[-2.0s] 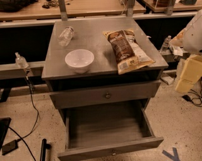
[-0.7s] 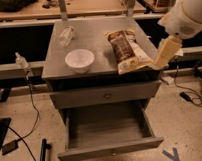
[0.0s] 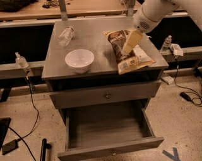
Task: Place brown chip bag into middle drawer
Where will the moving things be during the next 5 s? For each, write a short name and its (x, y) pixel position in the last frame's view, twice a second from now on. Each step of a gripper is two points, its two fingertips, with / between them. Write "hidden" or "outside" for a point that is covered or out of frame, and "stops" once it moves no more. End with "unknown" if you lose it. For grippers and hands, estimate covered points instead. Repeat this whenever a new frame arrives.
brown chip bag: (128, 51) (128, 51) (128, 51) (126, 53) (125, 53) (125, 52) (125, 52) (125, 52) (128, 52) (129, 47) (131, 37)
robot gripper: (124, 54)/(136, 25) (122, 56)/(135, 28) (116, 62)/(129, 35) (111, 64)/(125, 41) (112, 62)/(121, 50) (114, 60)/(118, 55) (115, 59)/(118, 56) (115, 59)/(118, 56) (122, 57)/(124, 54) (124, 50)/(126, 47) (130, 36)/(131, 32)

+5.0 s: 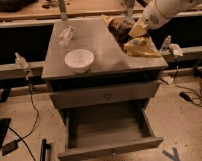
brown chip bag: (131, 37) (133, 37) (128, 54) (125, 59) (121, 65) (117, 73) (113, 81) (113, 92) (114, 121) (116, 120) (124, 119)
robot gripper: (130, 36)/(131, 32) (133, 35)/(134, 31) (130, 53)/(131, 48) (129, 57)/(130, 52) (127, 64)/(127, 58) (125, 71)/(124, 66) (123, 78)/(121, 73) (124, 89)/(120, 84) (125, 120)/(121, 115) (127, 119)/(122, 115) (133, 119)/(130, 114)

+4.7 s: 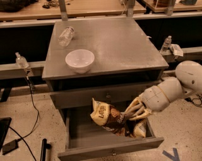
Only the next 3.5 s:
brown chip bag: (118, 119) (127, 119) (130, 119) (130, 121) (130, 122) (129, 121) (128, 121) (122, 130)
robot gripper: (128, 119)/(124, 114) (136, 118)/(133, 114) (138, 119)/(135, 115) (136, 122)/(133, 118) (135, 122)/(132, 118) (133, 122)/(131, 118) (133, 122)/(130, 118) (139, 125)/(129, 114)

